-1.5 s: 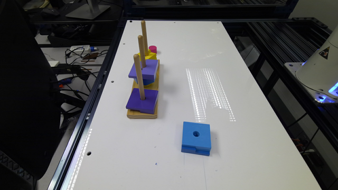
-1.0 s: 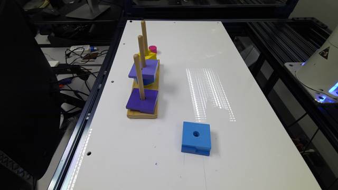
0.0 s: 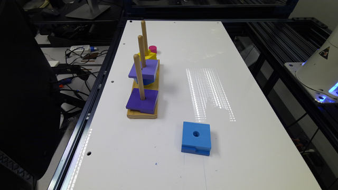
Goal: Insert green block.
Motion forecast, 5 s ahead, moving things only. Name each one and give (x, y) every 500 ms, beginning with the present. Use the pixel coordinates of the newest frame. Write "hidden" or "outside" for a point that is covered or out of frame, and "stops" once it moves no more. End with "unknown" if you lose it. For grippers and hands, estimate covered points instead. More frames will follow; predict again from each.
green square block: hidden hidden (170, 14) (165, 20) (158, 30) (152, 39) stops
gripper: outside outside (170, 15) (159, 29) (153, 38) (150, 42) stops

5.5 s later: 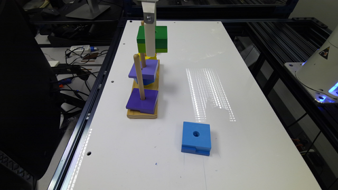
green square block: (152, 40) (152, 40) (152, 40) (153, 41) (153, 42) (153, 42) (149, 43) (142, 44) (131, 45) (129, 46) (129, 47)
gripper: (150, 43) (150, 43) (150, 43) (150, 43) (151, 44) (152, 46) (148, 46) (141, 47) (128, 48) stops

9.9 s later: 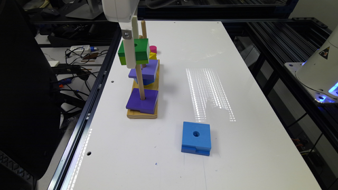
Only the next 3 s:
green square block: (134, 52) (134, 52) (134, 52) (135, 53) (136, 56) (136, 59) (136, 62)
gripper: (133, 54) (133, 54) (133, 54) (134, 56) (135, 59) (135, 61) (135, 64)

